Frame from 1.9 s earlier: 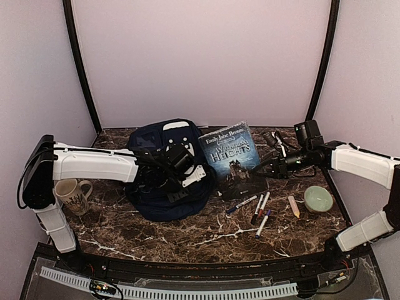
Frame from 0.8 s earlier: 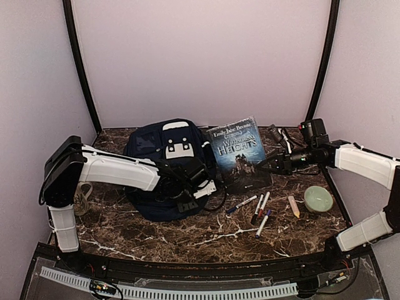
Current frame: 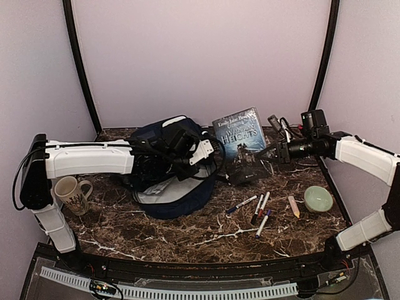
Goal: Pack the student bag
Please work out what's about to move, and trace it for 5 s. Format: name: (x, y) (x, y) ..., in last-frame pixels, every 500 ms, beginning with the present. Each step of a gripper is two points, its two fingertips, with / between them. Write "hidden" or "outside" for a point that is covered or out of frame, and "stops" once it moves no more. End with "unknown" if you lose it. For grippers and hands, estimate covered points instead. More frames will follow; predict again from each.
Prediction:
Wuthering Heights book: (242, 146) (234, 170) (200, 190) (175, 189) (169, 181) (168, 176) stops
left gripper: (198, 173)/(199, 171) (193, 155)/(195, 152) (183, 148)/(185, 145) (181, 147)/(182, 145) (179, 148)/(180, 146) stops
right gripper: (254, 155)/(256, 157) (248, 175)/(250, 177) (216, 191)/(218, 193) (186, 183)/(188, 185) (178, 174)/(180, 177) (175, 170)/(177, 172) (178, 170)/(181, 175) (187, 189)/(193, 194) (168, 200)/(173, 204) (158, 209)/(163, 212) (159, 205)/(163, 208)

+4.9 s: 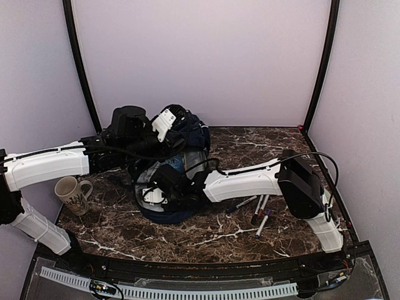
navy blue backpack: (170, 166) (170, 166) (171, 165) (171, 165) (171, 166) (173, 167) (175, 169) (175, 169) (175, 169) (176, 168) (185, 166)
Wuthering Heights book: (168, 174) hidden hidden hidden (169, 163) (172, 161) hidden hidden hidden hidden hidden
left gripper: (177, 148)/(179, 146) (177, 147)/(178, 145) (177, 147)/(178, 144) (177, 147)/(178, 144) (178, 149)/(180, 146) (188, 156)/(190, 153) (195, 175)/(196, 173) (165, 182)/(169, 174) (132, 174)/(132, 169) (141, 192)/(141, 187) (168, 201)/(169, 197)
right gripper: (159, 206)/(163, 209) (159, 195)/(164, 197) (157, 189)/(162, 192) (160, 192)/(164, 195) (169, 202)/(174, 205) (217, 212)/(221, 213) (232, 197)/(236, 198) (234, 190)/(238, 192) (234, 188)/(238, 191) (231, 192)/(236, 194) (237, 184)/(240, 187)

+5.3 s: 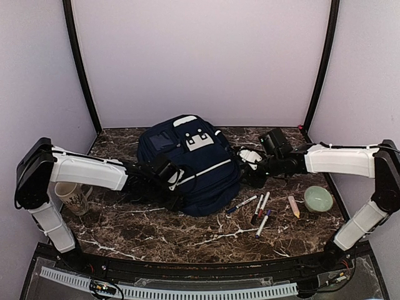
left gripper: (182, 206)/(184, 202) (166, 197)/(166, 193) (159, 200)/(159, 196) (162, 201)/(162, 197) (160, 199)/(160, 195) (157, 200)/(157, 196) (159, 200)/(159, 197) (160, 200)/(160, 197) (160, 200)/(160, 197) (179, 213)/(179, 210) (199, 216)/(200, 213)
right gripper: (239, 180)/(242, 183) (225, 170)/(228, 174) (200, 160)/(203, 163) (196, 161)/(198, 164) (194, 162)/(197, 164) (194, 162)/(197, 164) (193, 162)/(196, 164) (192, 162)/(195, 164) (191, 162)/(194, 164) (189, 162)/(192, 165) (202, 160)/(204, 163)

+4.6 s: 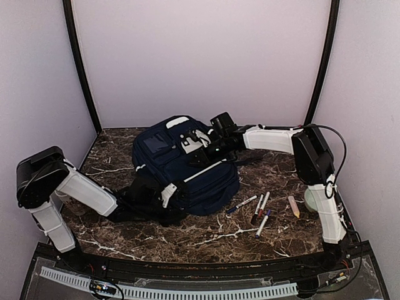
navy blue backpack: (186, 164) (185, 165) (185, 165) (185, 165) (185, 165) (189, 159) stops
left gripper: (187, 216)/(188, 214) (204, 215)/(205, 213) (208, 213)/(209, 210) (206, 211)/(208, 207) (206, 209)/(209, 205) (215, 189)/(216, 187) (223, 183)/(224, 180) (229, 180)/(230, 178) (231, 180)/(232, 178) (230, 183)/(231, 181) (223, 189)/(224, 186)
right gripper: (188, 163)/(191, 165) (207, 159)/(210, 162) (232, 155)/(237, 160) (236, 163)/(240, 168) (237, 173)/(241, 178) (238, 170)/(241, 173) (237, 173)/(240, 176) (235, 175)/(238, 178) (236, 175)/(239, 178) (240, 177)/(243, 180) (244, 181)/(246, 183)

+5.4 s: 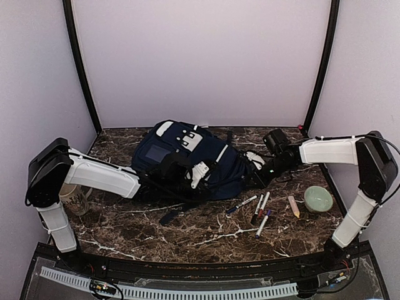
navy blue backpack: (188, 161) (187, 163) (187, 162) (187, 162) (188, 161) (188, 161) (188, 161) (187, 162) (182, 165) (177, 168) (176, 169)
left gripper: (211, 194)/(212, 192) (217, 196)/(219, 192) (236, 197)/(239, 192) (240, 198)/(242, 194) (239, 191)/(241, 188) (238, 186)/(239, 183) (237, 185)/(238, 182) (231, 188)/(232, 184) (208, 193)/(209, 190) (175, 200)/(177, 196) (198, 193)/(200, 188)
right gripper: (244, 183)/(246, 186) (239, 189)/(241, 192) (238, 190)/(241, 192) (240, 187)/(242, 190) (241, 181)/(244, 184) (241, 178)/(244, 182) (238, 182)/(241, 185) (243, 182)/(246, 185) (239, 183)/(241, 185) (229, 185)/(231, 187) (227, 188)/(229, 190)

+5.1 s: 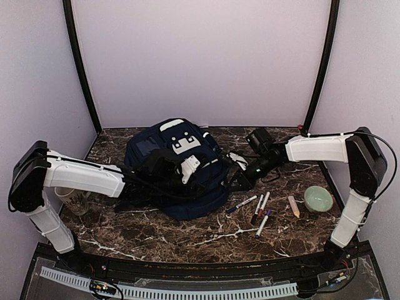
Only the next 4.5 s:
left gripper: (202, 191)/(205, 187) (214, 191)/(216, 187) (198, 197)/(199, 194) (188, 202)/(190, 200) (187, 204)/(188, 201) (189, 201)/(190, 198) (190, 195)/(194, 190) (186, 184)/(192, 177) (184, 197)/(190, 191) (182, 209)/(187, 205)
right gripper: (227, 188)/(229, 190) (226, 186)/(227, 188) (225, 182)/(227, 184) (224, 180)/(226, 181) (222, 176)/(225, 178) (228, 165)/(231, 167) (238, 155)/(244, 157) (250, 162)/(256, 165) (236, 170)/(243, 172) (223, 178)/(230, 179)

